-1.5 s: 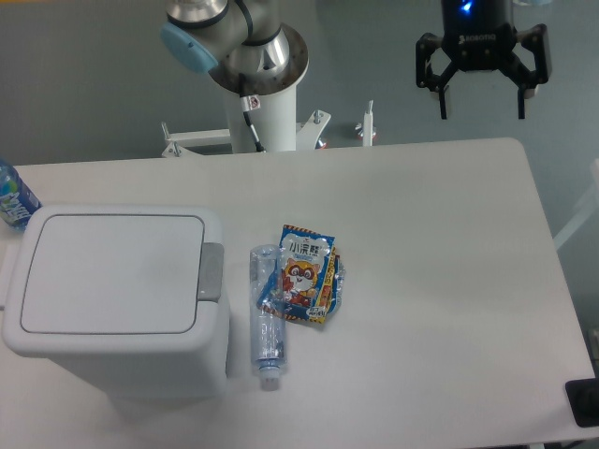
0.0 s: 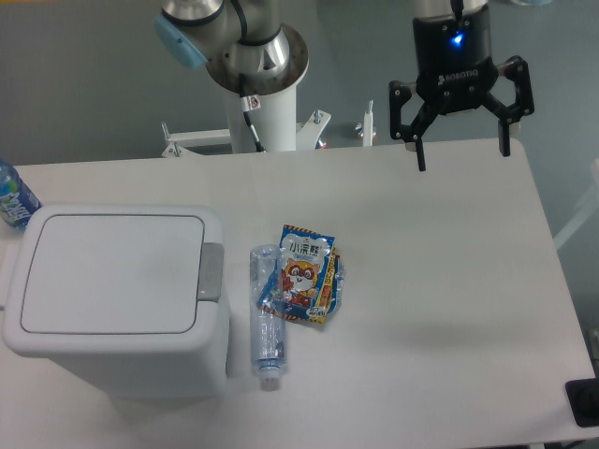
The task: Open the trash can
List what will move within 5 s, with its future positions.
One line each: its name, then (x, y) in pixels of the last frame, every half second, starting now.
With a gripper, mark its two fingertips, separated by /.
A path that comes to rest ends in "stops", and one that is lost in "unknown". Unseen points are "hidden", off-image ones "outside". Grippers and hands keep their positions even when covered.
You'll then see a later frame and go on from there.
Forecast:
white trash can lid: (113, 273) (113, 273) (113, 273) (113, 273) (113, 273) (113, 273) (113, 273) (113, 273) (109, 269) (104, 264) (85, 258)
gripper: (496, 164)/(419, 176) (457, 194)/(383, 207) (354, 242)/(285, 244) (320, 253)/(254, 254) (299, 264)/(232, 264) (289, 271)/(222, 270) (284, 277)/(217, 276) (283, 279)/(217, 278) stops

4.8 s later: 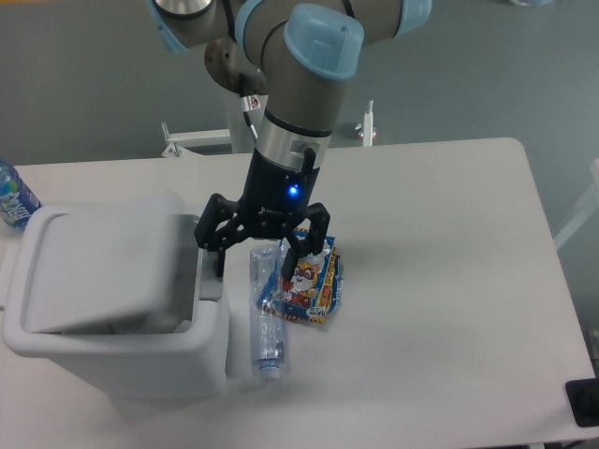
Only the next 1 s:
white trash can lid: (102, 262) (65, 253) (27, 243)
gripper: (281, 282)/(215, 281) (281, 281)/(215, 281) (327, 272)/(250, 273)

